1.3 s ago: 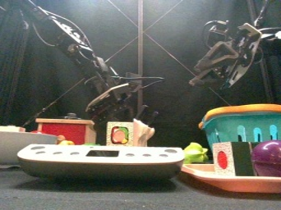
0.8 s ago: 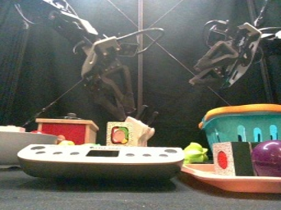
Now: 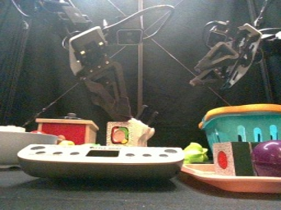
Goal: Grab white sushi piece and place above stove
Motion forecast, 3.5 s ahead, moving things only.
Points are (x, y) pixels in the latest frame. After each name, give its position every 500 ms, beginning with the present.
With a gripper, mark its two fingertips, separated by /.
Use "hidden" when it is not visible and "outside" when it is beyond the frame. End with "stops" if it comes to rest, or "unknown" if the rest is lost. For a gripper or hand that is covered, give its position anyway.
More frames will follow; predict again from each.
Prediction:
white sushi piece: (120, 134) (119, 134) (119, 134) (116, 130) (112, 114) (121, 125) (120, 140) (120, 146)
left gripper: (126, 120)/(119, 124) (123, 130)/(119, 131) (119, 140)/(119, 137) (117, 134)/(116, 132) (114, 117)/(113, 116) (124, 129)/(121, 128) (124, 141)/(119, 140) (122, 145)/(118, 144)

